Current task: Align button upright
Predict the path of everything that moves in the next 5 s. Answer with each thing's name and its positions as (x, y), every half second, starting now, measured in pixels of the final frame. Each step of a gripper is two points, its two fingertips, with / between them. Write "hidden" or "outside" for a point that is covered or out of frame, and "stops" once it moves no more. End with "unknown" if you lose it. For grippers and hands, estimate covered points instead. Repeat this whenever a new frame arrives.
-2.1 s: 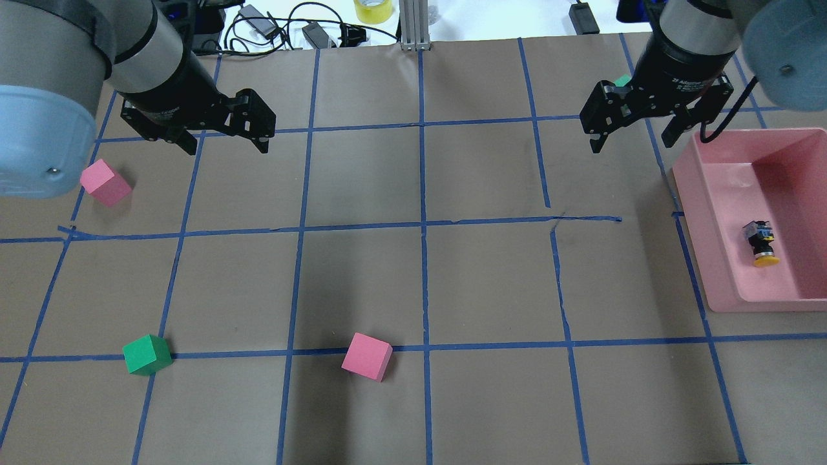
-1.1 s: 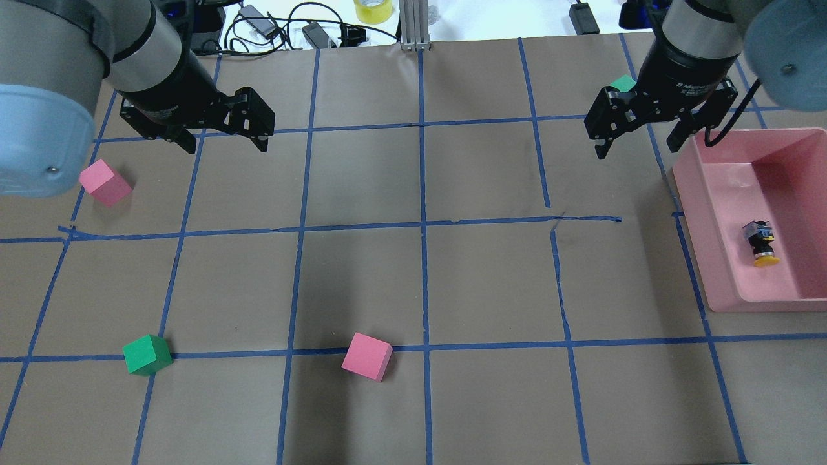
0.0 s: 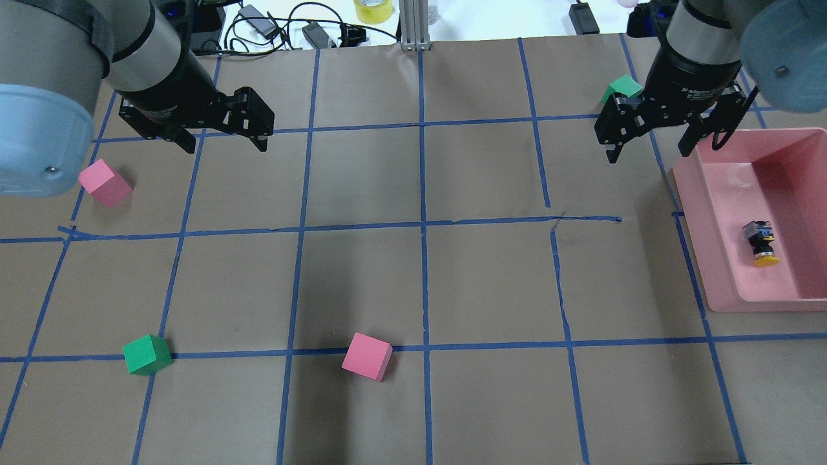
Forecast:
yellow-capped black push button: (761, 243) (761, 243) (761, 243) (761, 243) (761, 243) (761, 243) (761, 243) (761, 243) (764, 239) (769, 233) (784, 193)
robot's right gripper: (615, 158)/(683, 152) (691, 170)/(761, 166) (770, 199)/outside (778, 210)/outside (761, 215)/(817, 220) (749, 225)/(802, 229) (744, 230)/(795, 235) (740, 239)/(792, 243) (742, 244)/(782, 248) (761, 238)/(779, 240) (779, 194)/(800, 195)

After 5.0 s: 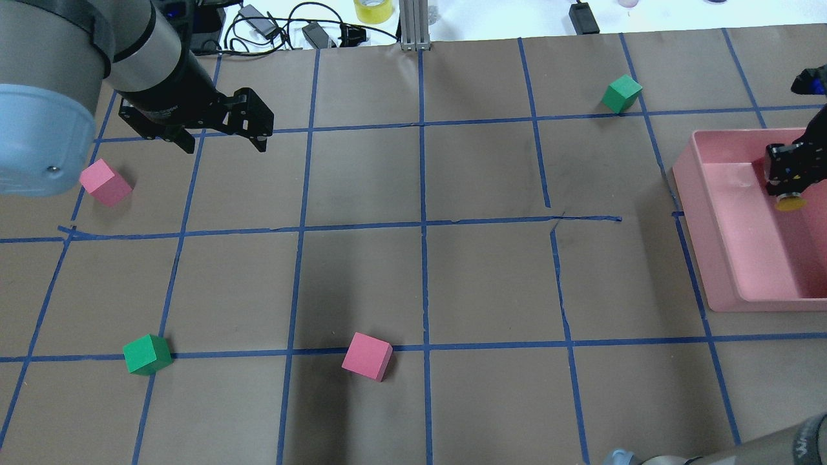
yellow-capped black push button: (786, 189) (722, 146) (594, 142) (467, 152) (425, 166) (410, 179) stops
robot's left gripper: (195, 148)/(261, 146) (196, 148)/(261, 145) (197, 148)/(263, 145) (197, 148)/(262, 146) (196, 148)/(262, 146) (195, 148)/(261, 146) (196, 148)/(261, 146) (197, 145)/(262, 143) (199, 141)/(263, 138) (233, 136)/(292, 133) (310, 161)/(364, 152)
robot's right gripper: (780, 189)/(801, 190) (724, 145)/(746, 144) (560, 134)/(578, 133) (457, 151)/(473, 149) (419, 167)/(434, 167) (409, 178)/(424, 178) (402, 187)/(428, 186) (401, 164)/(448, 162) (485, 142)/(540, 136) (550, 135)/(616, 133) (545, 138)/(610, 138)

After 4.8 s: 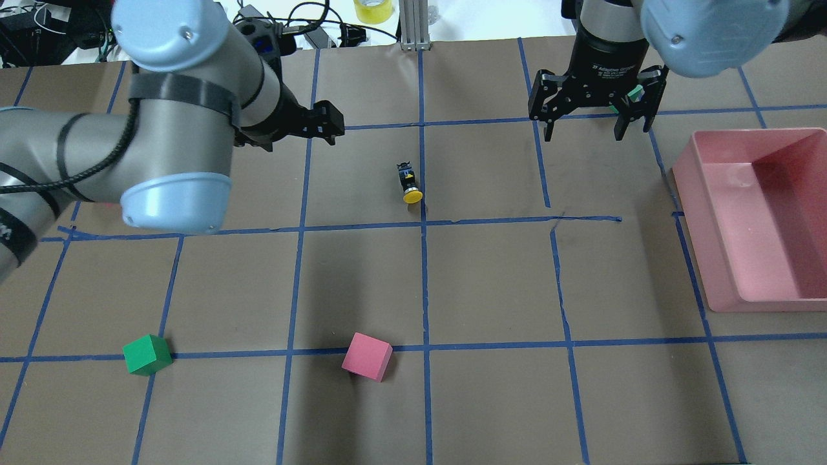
robot's left gripper: (273, 146)/(329, 139) (334, 176)/(384, 167) (362, 185)/(409, 177) (380, 201)/(424, 195) (389, 197)/(431, 192) (393, 194)/(432, 190) (402, 191)/(423, 189) (399, 173)/(418, 171) (393, 169)/(412, 160) (428, 193)/(440, 175) (425, 196)/(432, 177)

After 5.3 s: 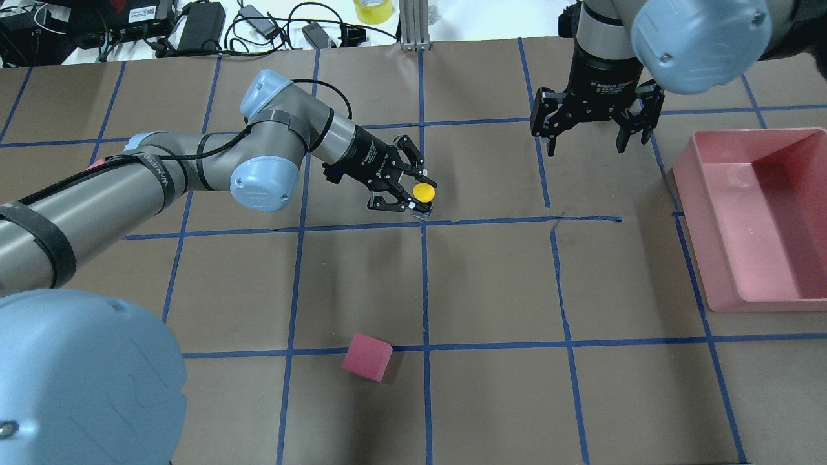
robot's left gripper: (425, 206)/(432, 187) (424, 214)/(432, 196) (424, 214)/(432, 195) (413, 208)/(428, 175) (373, 177)/(399, 136) (307, 161)/(358, 133) (236, 151)/(299, 152) (212, 152)/(277, 158) stops

